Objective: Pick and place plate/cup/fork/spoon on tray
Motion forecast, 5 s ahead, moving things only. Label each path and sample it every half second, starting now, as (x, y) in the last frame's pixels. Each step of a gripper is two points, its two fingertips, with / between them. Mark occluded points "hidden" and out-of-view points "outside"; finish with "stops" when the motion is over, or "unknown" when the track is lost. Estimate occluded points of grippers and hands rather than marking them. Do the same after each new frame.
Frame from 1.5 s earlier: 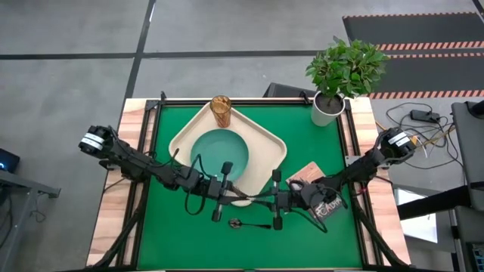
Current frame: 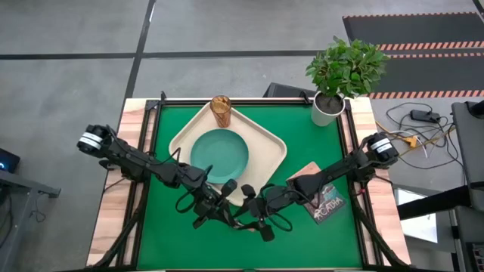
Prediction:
fork with pink handle: (245, 226) (238, 216) (231, 206) (239, 191) (250, 174) (254, 166) (253, 165) (252, 167) (242, 168) (237, 163) (230, 157)
robot's left gripper: (234, 225)/(234, 225) (235, 219)/(235, 219) (240, 208)/(238, 213) (235, 187)/(231, 197) (244, 169)/(246, 179) (249, 165)/(251, 174) (250, 169)/(250, 169) (248, 171)/(248, 171) (231, 164)/(231, 164) (223, 160)/(223, 160) (223, 156)/(223, 156)
robot's right gripper: (237, 228)/(233, 218) (233, 221)/(233, 221) (234, 215)/(234, 215) (245, 193)/(245, 193) (251, 169)/(251, 169) (250, 165)/(250, 165) (250, 162)/(250, 162) (249, 164)/(251, 160) (258, 169)/(262, 159) (275, 182)/(277, 172) (250, 176)/(255, 165)

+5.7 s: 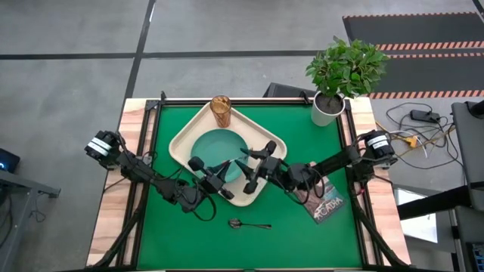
fork with pink handle: (235, 160) (236, 159) (247, 158) (273, 183) (279, 192) (279, 195) (279, 196) (278, 196) (258, 188) (248, 175) (248, 179)
robot's left gripper: (230, 161)/(230, 161) (230, 161)/(230, 161) (234, 165)/(235, 167) (247, 189)/(248, 198) (263, 195)/(262, 205) (273, 188)/(274, 201) (277, 192)/(278, 202) (277, 196)/(277, 197) (259, 189)/(259, 189) (248, 177)/(248, 177) (249, 181)/(249, 181)
robot's right gripper: (235, 159)/(240, 150) (236, 156)/(237, 156) (241, 158)/(241, 158) (268, 184)/(268, 184) (274, 197)/(274, 197) (273, 198)/(273, 198) (273, 198)/(273, 198) (273, 199)/(272, 197) (281, 187)/(278, 178) (292, 185)/(288, 175) (298, 183)/(294, 174)

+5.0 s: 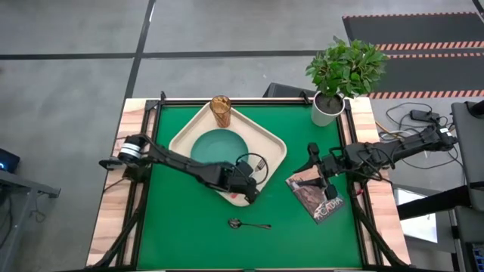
robot's left gripper: (249, 181)/(249, 181) (248, 180)/(248, 181) (246, 176)/(248, 178) (250, 177)/(252, 180) (258, 177)/(260, 180) (261, 182)/(263, 185) (256, 215)/(257, 218) (253, 229)/(253, 233) (249, 230)/(249, 233) (248, 231)/(248, 235) (248, 227)/(248, 236)

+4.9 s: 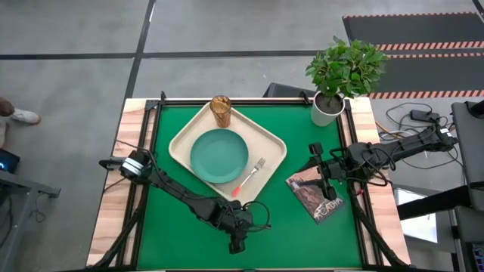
dark metal spoon: (249, 224) (249, 224) (249, 224) (249, 225) (237, 217) (233, 205) (229, 193) (226, 180) (226, 177) stops
robot's left gripper: (247, 231)/(247, 239) (249, 223)/(250, 232) (249, 225)/(249, 228) (248, 228)/(248, 228) (242, 224)/(242, 224) (207, 178)/(207, 178) (220, 177)/(220, 177) (221, 173)/(221, 173) (221, 172)/(221, 172) (223, 172)/(223, 172) (224, 166)/(221, 170)
robot's right gripper: (299, 184)/(296, 174) (298, 182)/(295, 173) (298, 182)/(295, 173) (298, 182)/(295, 173) (298, 182)/(295, 173) (296, 182)/(293, 173) (266, 175)/(266, 166) (238, 183)/(238, 175) (228, 184)/(229, 176) (229, 179)/(229, 179) (236, 176)/(236, 176)

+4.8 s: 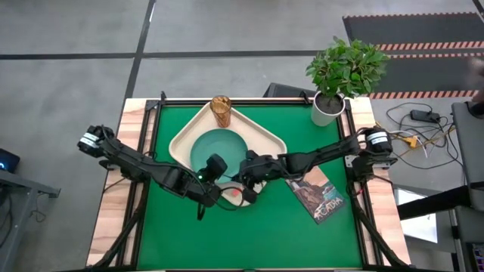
dark metal spoon: (227, 176) (230, 173) (250, 176) (253, 175) (256, 175) (253, 175) (246, 162) (243, 162) (243, 163) (249, 165) (259, 166)
robot's left gripper: (224, 169)/(222, 172) (226, 161)/(224, 166) (221, 151)/(222, 158) (239, 167)/(240, 175) (254, 170)/(254, 179) (257, 174)/(257, 174) (250, 157)/(250, 157) (239, 160)/(239, 160) (239, 162)/(239, 162) (244, 166)/(244, 167) (242, 157)/(244, 169)
robot's right gripper: (231, 179)/(231, 179) (241, 174)/(241, 174) (248, 169)/(248, 169) (254, 167)/(254, 167) (253, 170)/(253, 170) (250, 172)/(250, 172) (261, 158)/(262, 151) (259, 165)/(260, 154) (247, 169)/(247, 161) (259, 164)/(259, 164) (276, 166)/(276, 166)

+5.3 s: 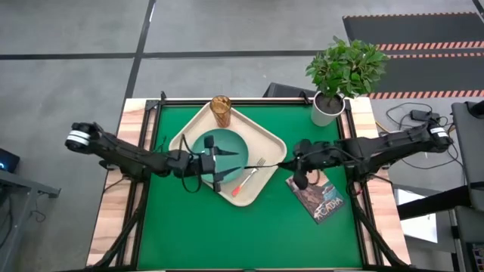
dark metal spoon: (265, 166) (259, 165) (252, 163) (252, 162) (251, 161) (234, 151) (205, 134) (188, 132) (191, 131) (191, 136) (191, 137)
robot's left gripper: (238, 153)/(240, 165) (252, 159)/(254, 171) (257, 153)/(259, 161) (257, 157)/(258, 162) (256, 158)/(256, 158) (246, 149)/(246, 149) (202, 135)/(202, 135) (190, 130)/(190, 130) (194, 127)/(194, 127) (194, 130)/(197, 133) (208, 151)/(208, 156)
robot's right gripper: (282, 167)/(282, 167) (274, 164)/(274, 164) (269, 164)/(269, 164) (268, 161)/(268, 161) (267, 160)/(267, 160) (267, 148)/(269, 143) (283, 139)/(286, 131) (285, 140)/(287, 133) (282, 142)/(285, 135) (285, 147)/(287, 138) (284, 170)/(282, 161)

